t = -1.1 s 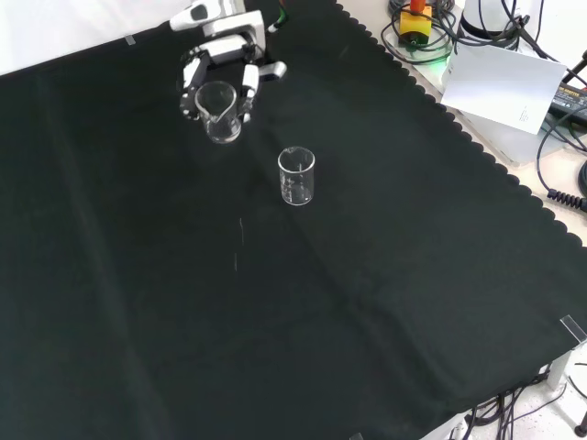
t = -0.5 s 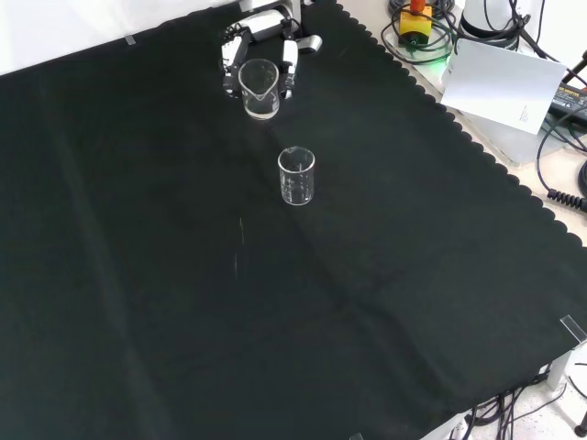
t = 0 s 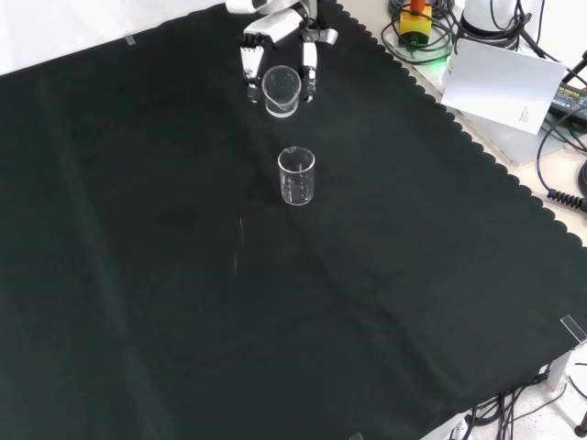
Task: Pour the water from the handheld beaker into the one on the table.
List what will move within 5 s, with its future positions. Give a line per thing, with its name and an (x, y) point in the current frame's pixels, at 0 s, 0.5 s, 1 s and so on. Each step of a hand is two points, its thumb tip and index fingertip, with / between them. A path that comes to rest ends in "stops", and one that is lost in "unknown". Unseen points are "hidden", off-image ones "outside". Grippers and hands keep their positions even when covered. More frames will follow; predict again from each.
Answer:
clear glass beaker: (282, 91) (295, 105) (297, 115) (293, 117) (292, 111) (293, 108) (294, 119) (297, 126) stops
white five-fingered robot hand: (308, 97)/(254, 97) (320, 110)/(267, 111) (323, 118)/(270, 120) (318, 121)/(266, 123) (317, 115)/(264, 116) (318, 113)/(265, 114) (320, 121)/(268, 129) (322, 127)/(271, 139) stops

